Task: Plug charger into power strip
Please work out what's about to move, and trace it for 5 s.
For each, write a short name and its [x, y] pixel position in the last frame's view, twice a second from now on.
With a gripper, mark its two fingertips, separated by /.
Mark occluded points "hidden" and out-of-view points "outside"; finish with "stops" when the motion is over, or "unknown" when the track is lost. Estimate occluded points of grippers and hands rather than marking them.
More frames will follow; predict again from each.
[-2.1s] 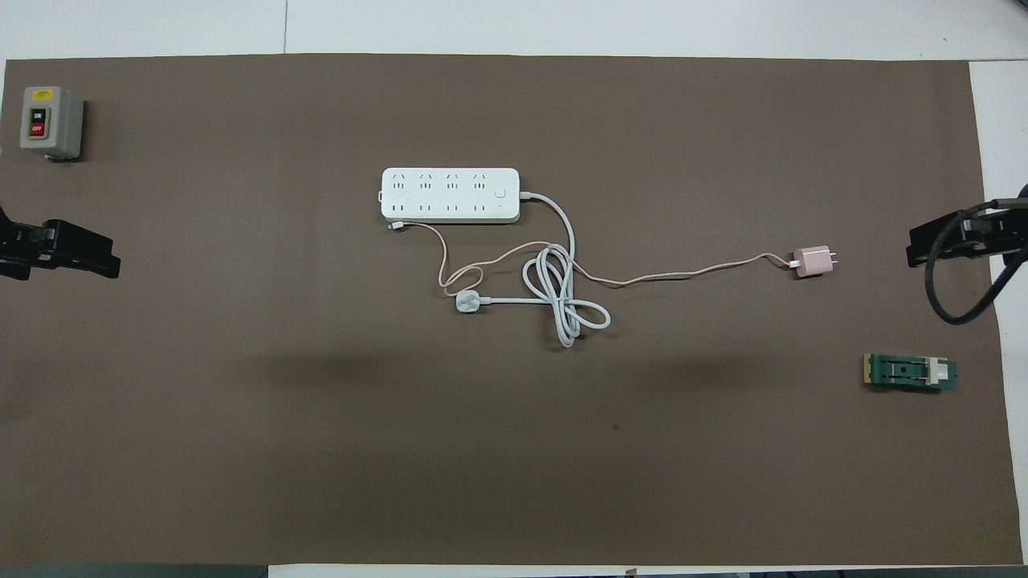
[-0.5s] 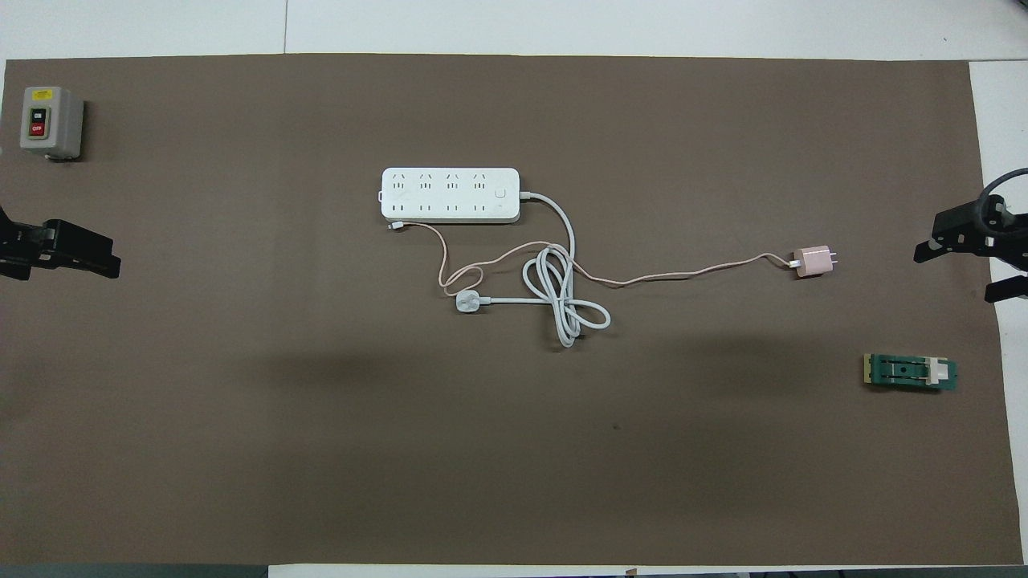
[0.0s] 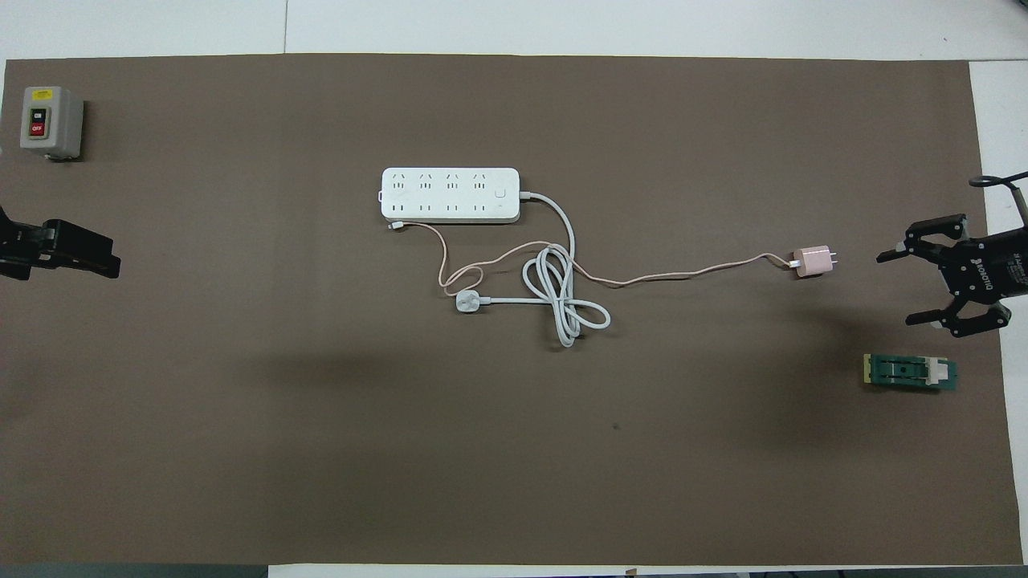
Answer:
pink charger: [813, 260] [813, 260] [813, 260] [812, 260] [811, 260] [801, 256] [751, 230] [661, 186] [528, 164] [455, 187] [399, 203]
robot's left gripper: [109, 268]/[24, 271] [109, 268]/[24, 271] [114, 268]/[29, 270] [115, 266]/[29, 268] [119, 247]/[34, 248] [133, 250]/[50, 251] [149, 241]/[91, 252] [186, 209]/[168, 231] [247, 206]/[259, 225] [286, 193]/[314, 213] [311, 183]/[336, 200]
robot's right gripper: [904, 317]/[877, 260] [852, 311]/[838, 254] [835, 296]/[826, 240] [821, 297]/[812, 243] [810, 285]/[805, 248] [797, 274]/[793, 244] [755, 248]/[750, 216] [660, 208]/[656, 172] [514, 190]/[516, 151] [437, 221]/[435, 180] [396, 231]/[395, 190]

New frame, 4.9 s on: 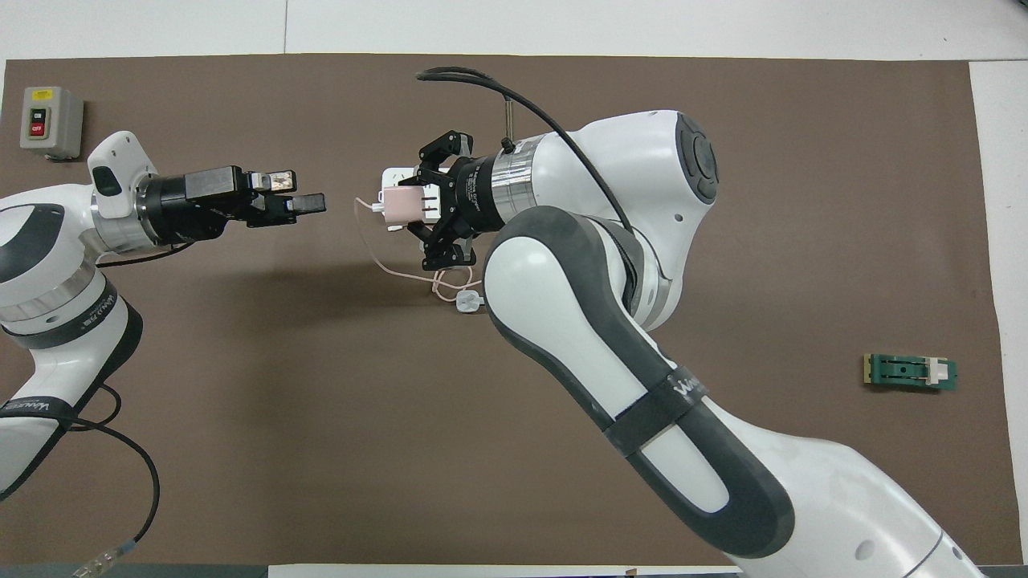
pink charger: [403, 202] [388, 205] [389, 199] [392, 198] [393, 196] [392, 196] [365, 195] [332, 203] [309, 215] [340, 194] [353, 181]
robot's left gripper: [300, 180]/[326, 199] [354, 197]/[373, 211] [358, 199]/[377, 213] [383, 196]/[400, 211] [396, 198]/[405, 207] [399, 199]/[404, 206] [373, 199]/[376, 205] [337, 212]/[334, 213] [310, 229]/[302, 224] [352, 211]/[343, 196] [342, 186]/[338, 165]
robot's right gripper: [400, 230]/[398, 189] [387, 227]/[387, 187] [392, 222]/[392, 181] [393, 224]/[393, 183] [394, 220]/[394, 179] [395, 219]/[396, 179] [408, 223]/[416, 150] [462, 178]/[474, 103] [598, 153]/[604, 73] [725, 187]/[692, 115] [855, 184]/[785, 157]

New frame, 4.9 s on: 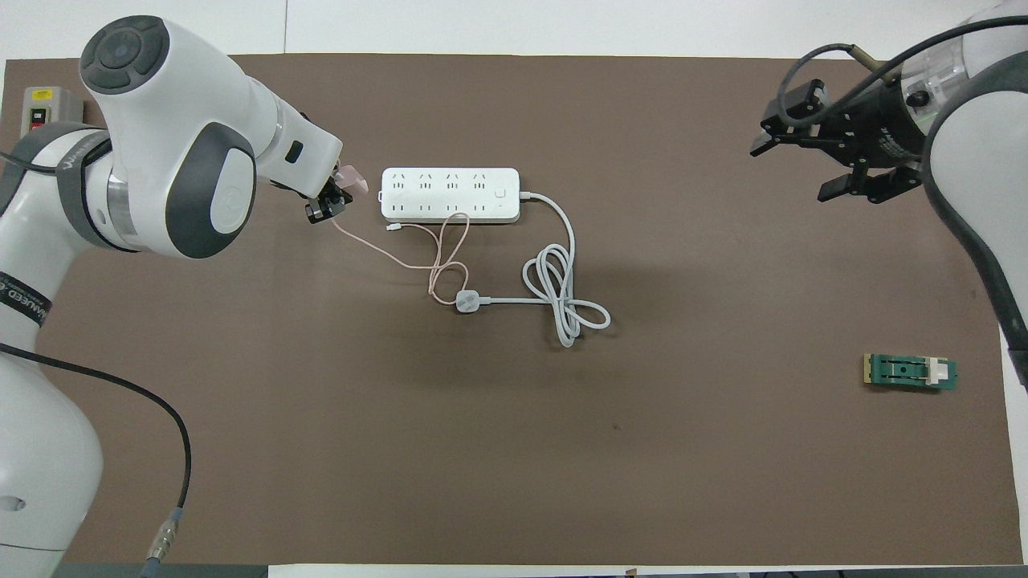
pink charger: [350, 181] [359, 181] [370, 186] [379, 193] [382, 197] [388, 199] [391, 200] [393, 201] [395, 202] [395, 202] hidden
robot's left gripper: [343, 198]/[338, 178] [357, 179]/[354, 159] [360, 200]/[359, 180] [372, 204]/[371, 185] [374, 207]/[372, 188] [378, 208]/[376, 190] [383, 210]/[381, 191] stops
robot's right gripper: [816, 190]/[755, 148] [927, 205]/[844, 202] [974, 262]/[886, 264] stops

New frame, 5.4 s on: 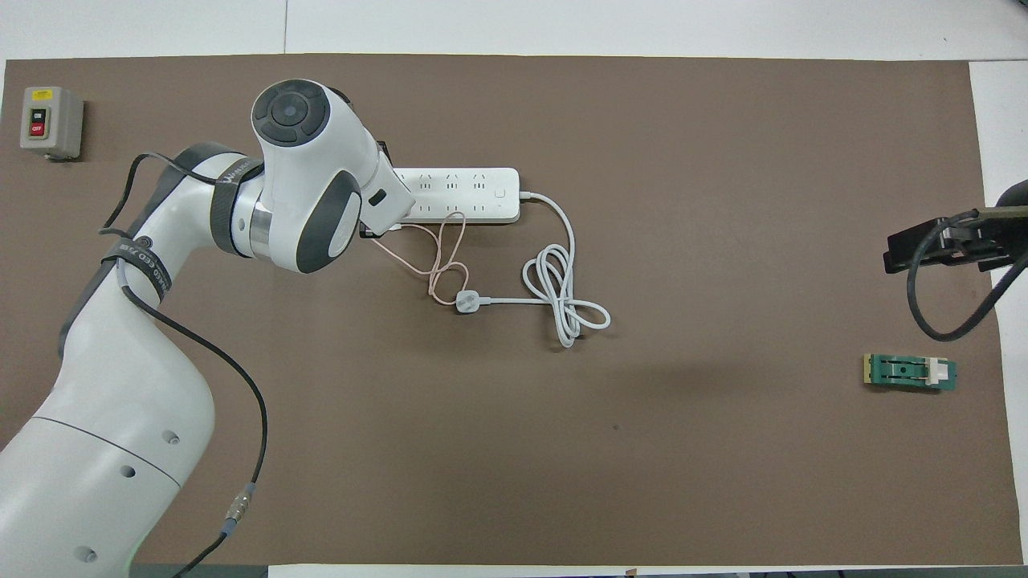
robot's left gripper: [388, 213]/[389, 195] [389, 214]/[389, 194] [386, 218]/[385, 161] [350, 224]/[332, 157] [199, 260]/[152, 199] [194, 247]/[113, 242] [162, 262]/[78, 274] [137, 265]/[51, 280] [100, 268]/[13, 287] [91, 270]/[2, 286] [100, 270]/[10, 284]

